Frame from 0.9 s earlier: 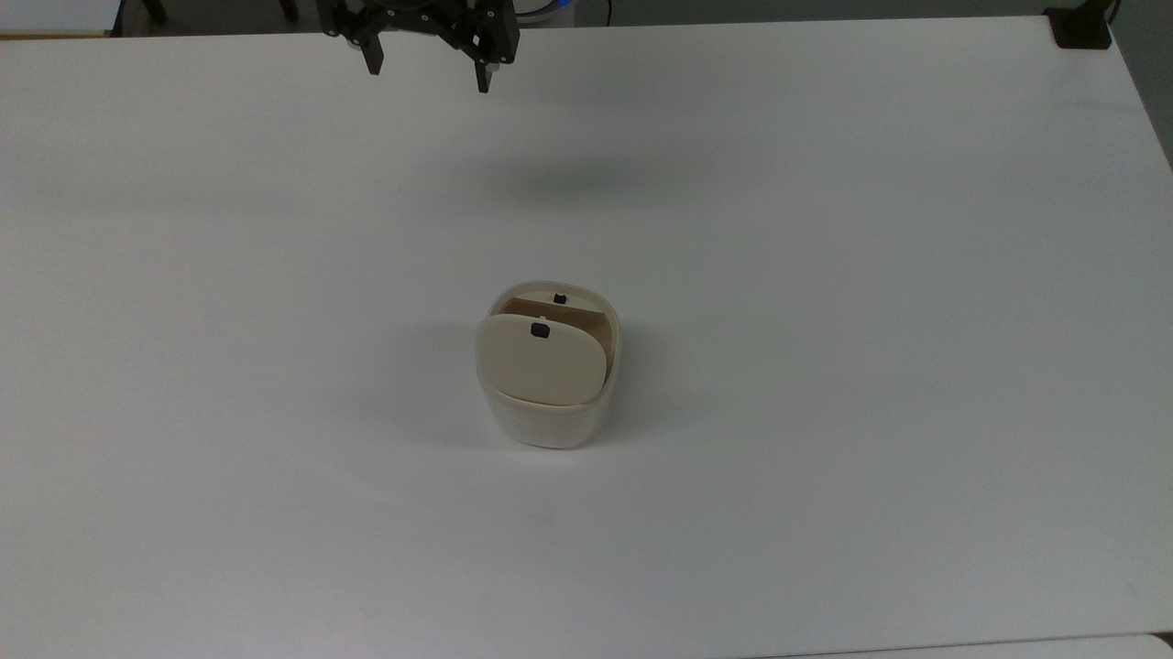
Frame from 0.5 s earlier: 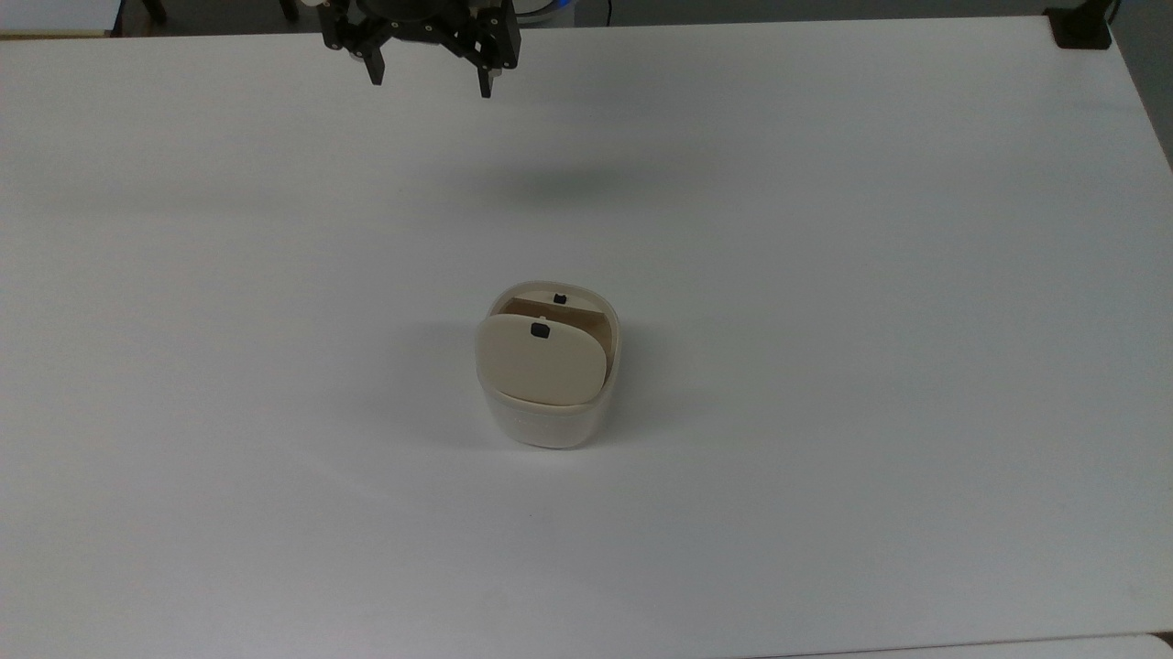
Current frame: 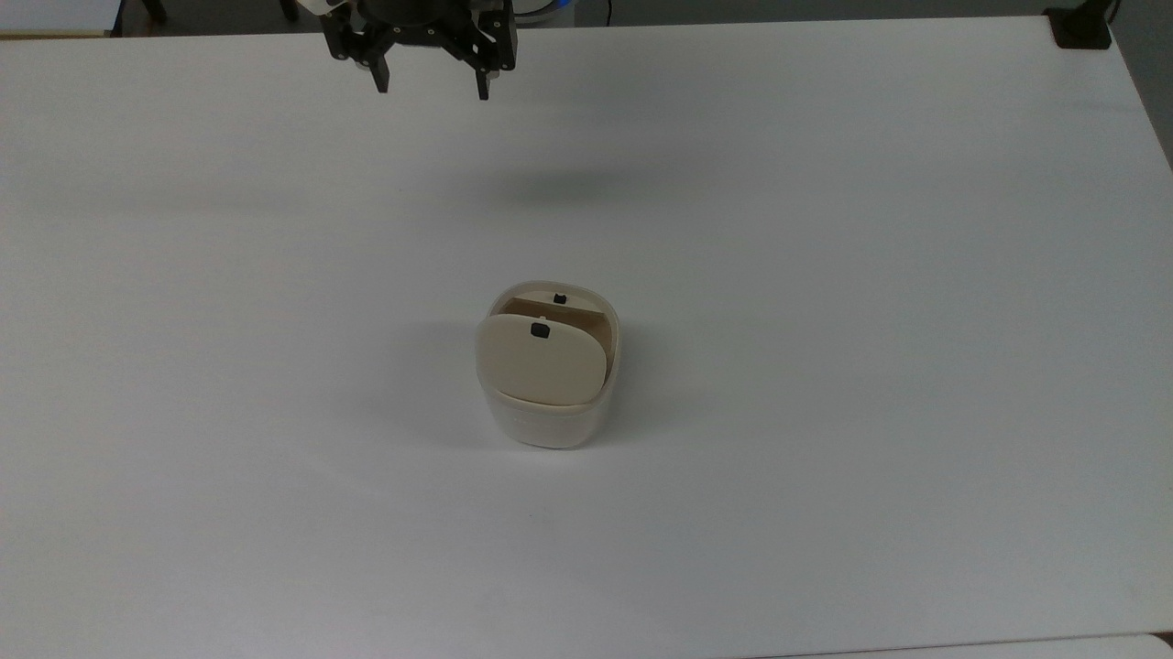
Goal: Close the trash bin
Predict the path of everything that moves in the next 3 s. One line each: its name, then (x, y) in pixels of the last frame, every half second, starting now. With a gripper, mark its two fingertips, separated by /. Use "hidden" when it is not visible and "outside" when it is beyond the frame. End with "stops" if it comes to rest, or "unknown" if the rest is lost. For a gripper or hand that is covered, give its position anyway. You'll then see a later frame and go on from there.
robot gripper: (383, 92)/(484, 99) (444, 214)/(472, 216) (494, 314)/(503, 314) (518, 353)/(528, 353) (529, 333)/(539, 333) (546, 323)/(555, 323) (553, 322)/(562, 322)

